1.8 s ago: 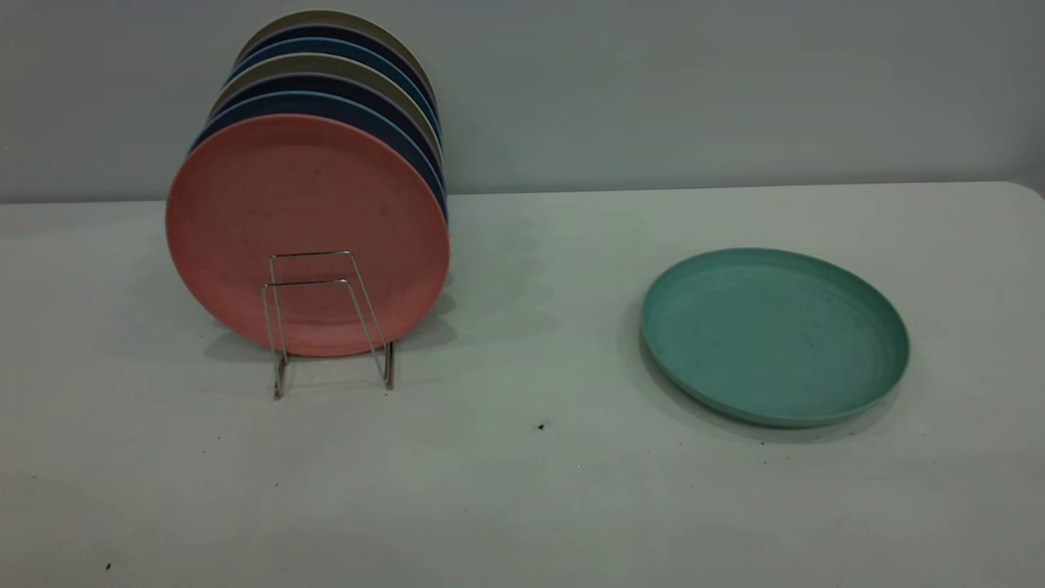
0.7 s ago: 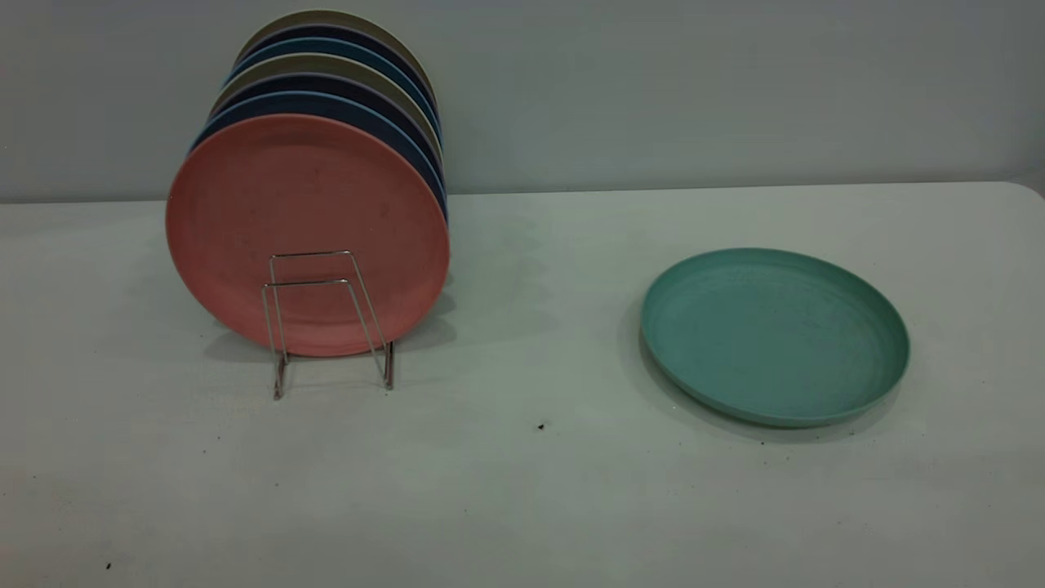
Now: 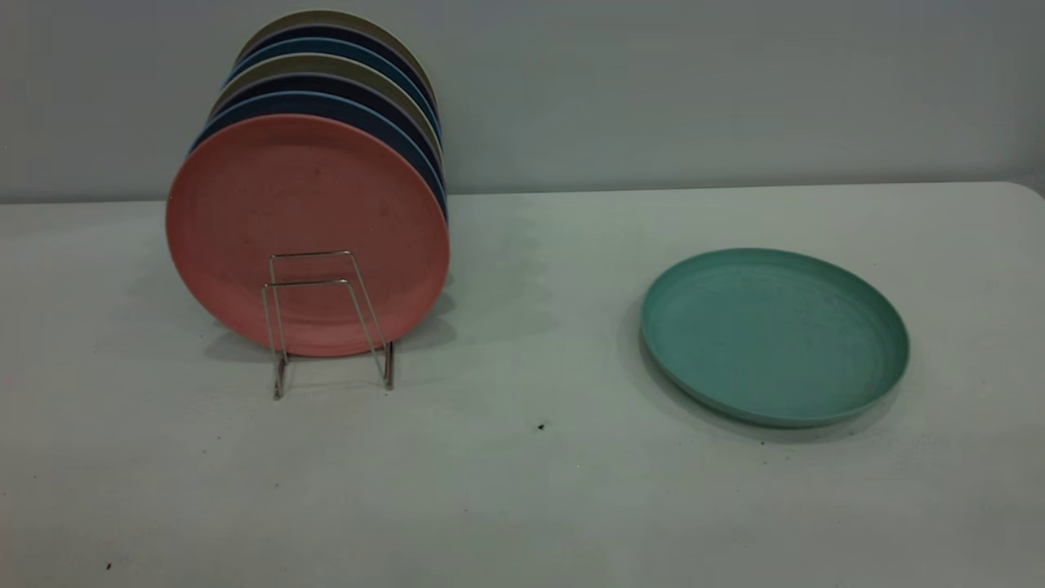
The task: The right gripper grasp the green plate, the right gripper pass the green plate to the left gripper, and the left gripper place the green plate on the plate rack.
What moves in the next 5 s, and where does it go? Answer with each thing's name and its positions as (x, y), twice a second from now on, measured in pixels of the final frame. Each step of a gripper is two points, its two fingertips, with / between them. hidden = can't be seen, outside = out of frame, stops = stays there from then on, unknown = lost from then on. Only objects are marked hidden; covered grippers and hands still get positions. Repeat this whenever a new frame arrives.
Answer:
green plate: (774, 336) (774, 336) (774, 336) (774, 336) (774, 336) (769, 335) (767, 353) (716, 352) (636, 334) (547, 309) (457, 283)
robot's left gripper: outside outside outside outside outside outside outside (54, 243)/(116, 220) (237, 274)/(288, 254) (285, 266)/(337, 250) (293, 270)/(341, 253)
robot's right gripper: outside outside (932, 165)/(996, 187) (910, 295)/(962, 321) (883, 343)/(928, 372) (860, 368)/(889, 392) (871, 390)/(872, 391) (870, 327)/(871, 328) (746, 327)/(747, 327) (679, 308)/(680, 308) (611, 305)/(612, 305)

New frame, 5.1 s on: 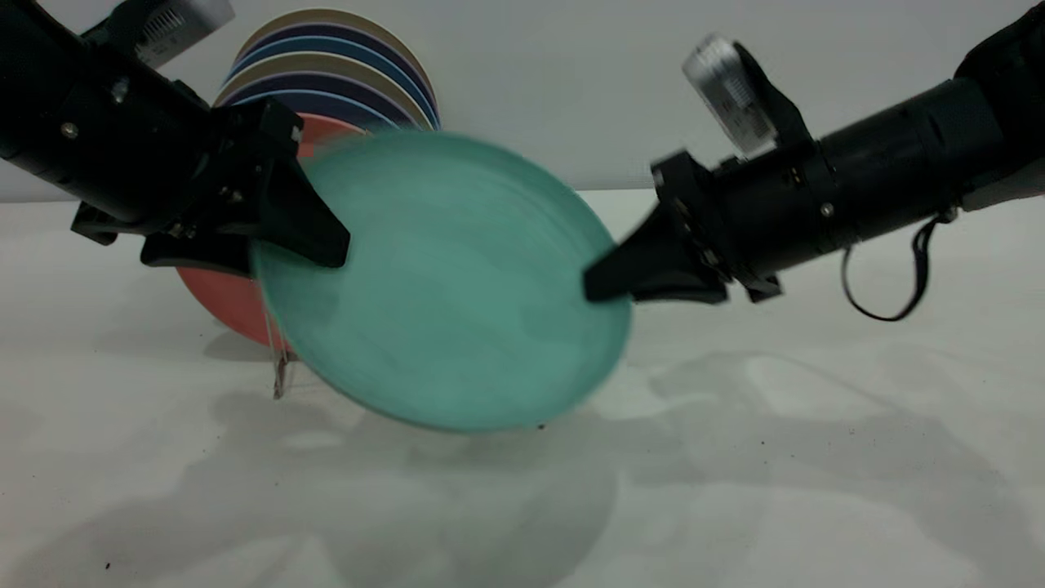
green plate: (442, 279) (398, 255) (310, 289) (242, 259) (231, 146) (255, 133) (266, 131) (271, 144) (274, 190) (284, 222) (280, 236)
robot's left gripper: (294, 268)/(343, 250) (341, 223)/(355, 216) (277, 245)/(289, 250) (190, 138)/(191, 153) (238, 60)/(237, 77) (253, 44)/(253, 61) (256, 30)/(256, 47) (265, 56)/(266, 72) (273, 114)/(273, 129) (284, 148)/(284, 163) (279, 145)/(279, 165)
robot's right gripper: (591, 289)/(592, 290) (566, 246)/(578, 259) (674, 245)/(718, 286) (749, 284)/(788, 311) (756, 288)/(797, 312) (759, 296)/(800, 318) stops

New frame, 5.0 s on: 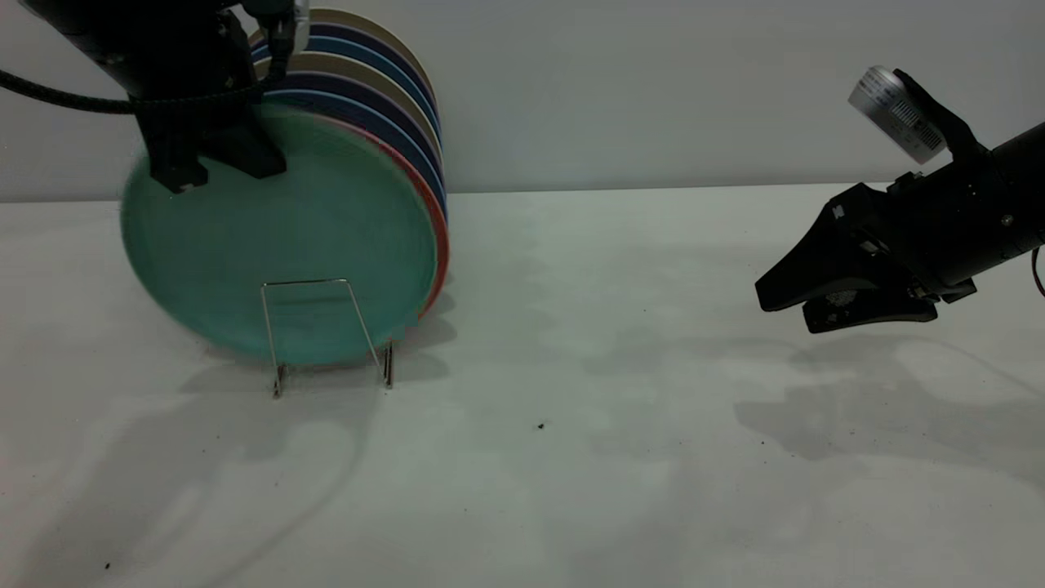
green plate: (279, 237) (297, 266) stops
robot's left gripper: (279, 144)/(279, 166) (273, 146)/(271, 177) (246, 65)/(246, 99) outside/(28, 12) outside outside outside outside outside outside outside
robot's right gripper: (763, 301)/(804, 322) (763, 301)/(804, 322) (763, 301)/(805, 323) (781, 259)/(827, 262) (1016, 126)/outside outside outside outside outside outside outside

